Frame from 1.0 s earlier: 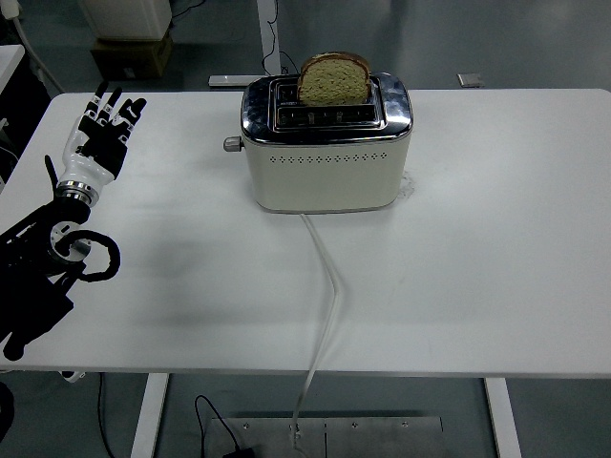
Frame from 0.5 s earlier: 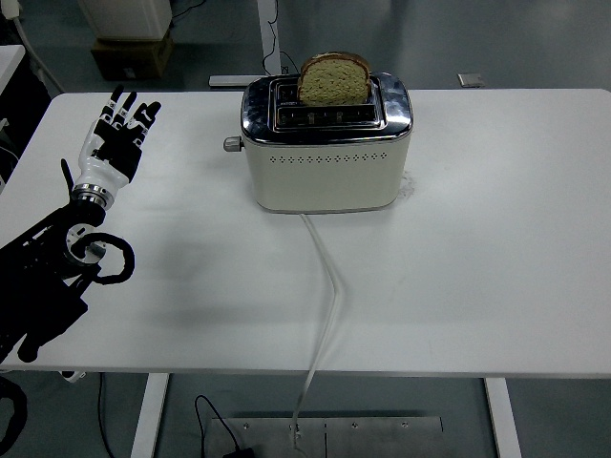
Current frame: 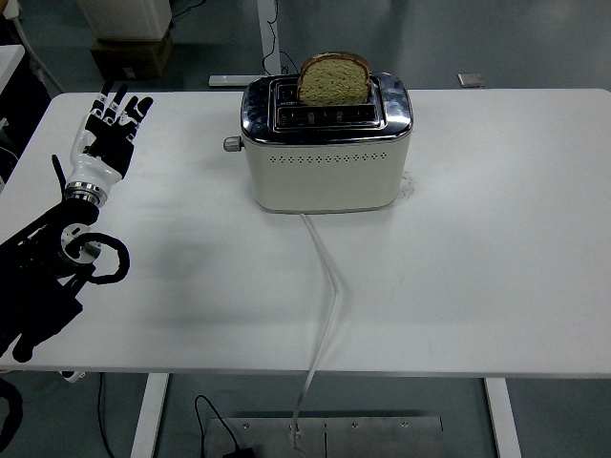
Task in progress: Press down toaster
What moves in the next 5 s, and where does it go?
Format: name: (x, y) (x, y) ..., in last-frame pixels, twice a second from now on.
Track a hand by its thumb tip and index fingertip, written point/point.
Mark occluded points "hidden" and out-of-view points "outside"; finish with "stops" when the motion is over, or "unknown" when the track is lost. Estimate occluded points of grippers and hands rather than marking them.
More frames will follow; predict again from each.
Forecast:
black and white robot hand: (151, 98)/(110, 81) (135, 98)/(94, 78) (131, 97)/(90, 69) (159, 125)/(124, 77) (156, 140)/(127, 76) (170, 173)/(156, 99) (178, 191)/(179, 111) (177, 212)/(191, 131) (186, 211)/(202, 130) (193, 218)/(213, 138) (206, 218)/(226, 138)

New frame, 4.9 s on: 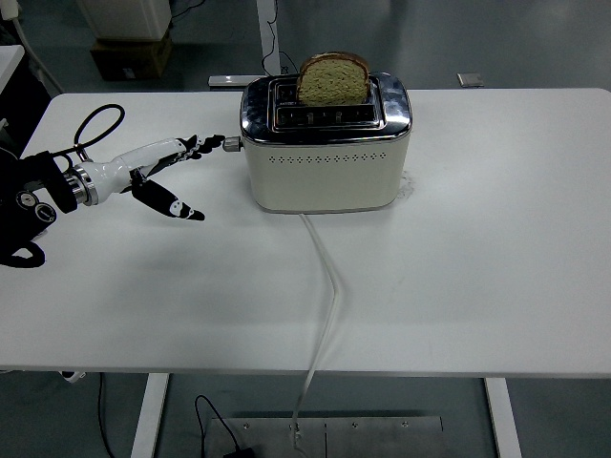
slice of bread: (334, 84) (334, 84) (334, 92) (334, 97) (334, 103) (334, 108) (334, 94) (334, 84) stops
silver toaster lever: (233, 144) (233, 144) (235, 151) (236, 155) (237, 159) (238, 165) (235, 154) (233, 144) stops
black and white robot hand: (204, 218)/(224, 137) (209, 221)/(229, 140) (213, 228)/(233, 149) (216, 232)/(234, 154) (217, 235)/(234, 158) (218, 240)/(233, 165) (213, 241)/(224, 167) (200, 225)/(201, 154) (187, 194)/(173, 127) (166, 154)/(135, 100) (143, 132)/(104, 91)

